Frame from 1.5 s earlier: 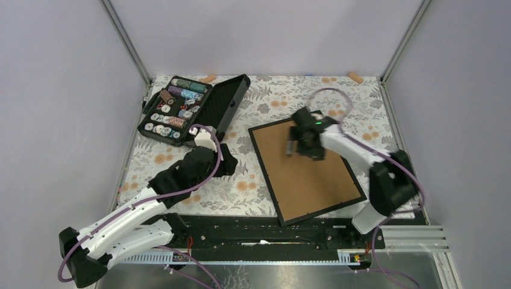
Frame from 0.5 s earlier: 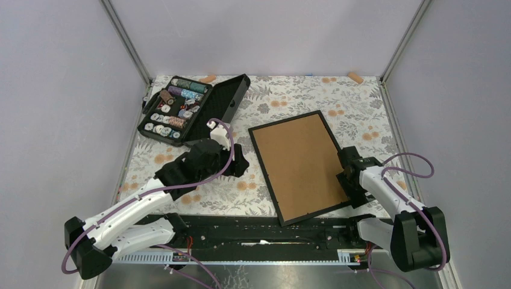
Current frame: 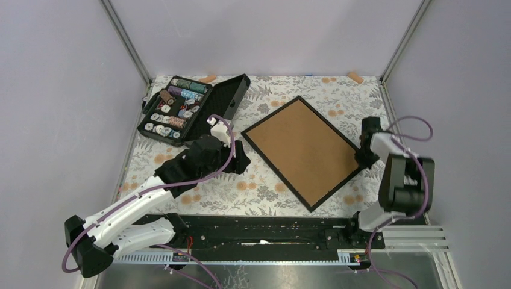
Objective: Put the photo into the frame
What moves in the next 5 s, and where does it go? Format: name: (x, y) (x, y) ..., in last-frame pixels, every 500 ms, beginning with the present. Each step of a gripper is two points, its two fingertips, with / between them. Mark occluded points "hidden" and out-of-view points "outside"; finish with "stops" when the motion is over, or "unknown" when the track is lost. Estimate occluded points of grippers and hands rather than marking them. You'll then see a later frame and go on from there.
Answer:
black picture frame with brown backing: (305, 151) (306, 150) (308, 148) (312, 162) stops
robot's left gripper: (234, 156)/(250, 160) (223, 150)/(240, 152) (222, 150)/(239, 151) (225, 155)/(242, 156) (244, 190)/(254, 186) (256, 186)/(264, 178) (259, 184)/(264, 178) stops
robot's right gripper: (363, 166)/(364, 167) (276, 135)/(294, 130) (267, 161)/(273, 157) (283, 190)/(286, 187) (272, 170)/(278, 167) (272, 175)/(276, 172) (270, 179)/(274, 176) stops

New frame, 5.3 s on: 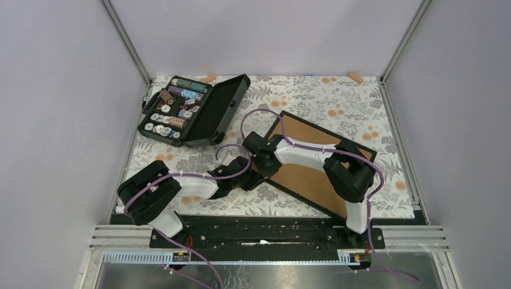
robot's right gripper: (271, 177)/(271, 177) (274, 162)/(274, 162) (272, 170)/(281, 165) (272, 181)/(279, 175) (273, 177)/(277, 174) (271, 177)/(276, 173) (270, 176)/(277, 172) (271, 175)/(277, 171) (271, 176)/(276, 172) stops

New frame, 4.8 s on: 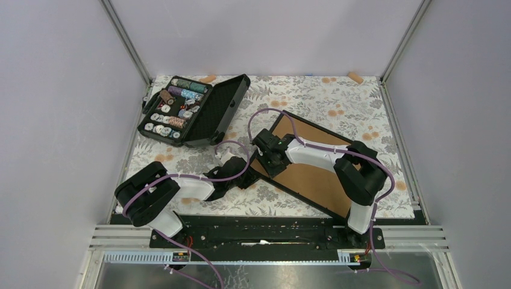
robot's right gripper: (271, 177)/(275, 174) (271, 176)/(273, 175) (275, 171)/(276, 171) (273, 169)/(281, 165) (272, 177)/(279, 172) stops

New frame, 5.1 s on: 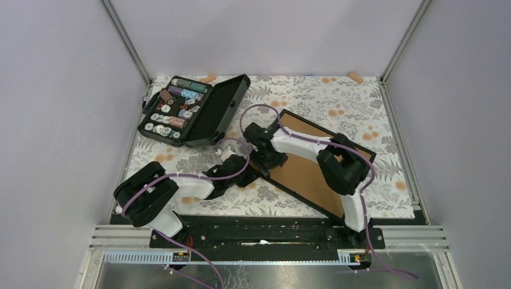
black picture frame with brown backing: (313, 163) (313, 163) (312, 162) (313, 155) (302, 150) (300, 150) (304, 150) (309, 150) stops
robot's left gripper: (256, 177)/(260, 174) (244, 175)/(259, 173) (247, 162)/(264, 167) (244, 166)/(261, 170) (247, 173)/(266, 173) (235, 166)/(255, 163) (250, 175)/(267, 173) (245, 175)/(257, 172) (252, 183)/(257, 181) (254, 181)/(260, 179) (255, 180)/(261, 178)
robot's right gripper: (269, 176)/(280, 166) (317, 151)/(338, 157) (362, 165)/(375, 180) (366, 152)/(369, 153) (350, 135)/(352, 136) (346, 134)/(363, 140) (294, 143)/(313, 146) (274, 166)/(286, 165) (262, 163)/(266, 163) stops

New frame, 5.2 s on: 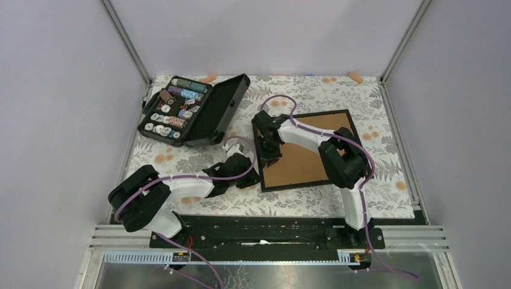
robot's left gripper: (255, 180)/(261, 178) (255, 180)/(261, 179) (255, 180)/(261, 179) (255, 180)/(261, 179) (254, 180)/(260, 179) (254, 179)/(265, 175) (256, 177)/(259, 176) (251, 178)/(258, 175) (249, 179)/(259, 176) (239, 178)/(252, 176) (236, 180)/(250, 178)
robot's right gripper: (264, 166)/(268, 166) (263, 166)/(268, 166) (263, 166)/(268, 166) (263, 166)/(268, 166) (263, 166)/(268, 166) (264, 166)/(265, 166) (264, 165)/(264, 165) (267, 166)/(267, 166) (272, 160)/(272, 160) (274, 165)/(291, 158) (262, 144)/(269, 143)

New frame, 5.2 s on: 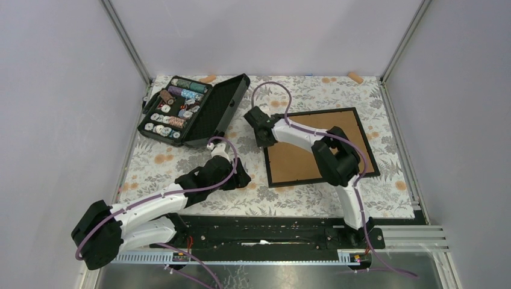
black picture frame with brown backing: (316, 147) (316, 157) stops
robot's left gripper: (236, 180)/(250, 178) (239, 182)/(253, 178) (246, 175)/(256, 170) (252, 171)/(260, 167) (250, 173)/(257, 169) (250, 173)/(257, 170) (249, 174)/(256, 171) (249, 174)/(256, 172) (246, 172)/(253, 170) (245, 174)/(253, 171) (246, 177)/(253, 174)
robot's right gripper: (265, 147)/(266, 147) (272, 176)/(286, 171) (270, 138)/(276, 137) (264, 155)/(267, 154) (263, 156)/(268, 155) (263, 156)/(267, 155) (263, 155)/(265, 155) (265, 156)/(265, 156) (265, 156)/(265, 156) (269, 154)/(278, 152) (268, 156)/(275, 155)

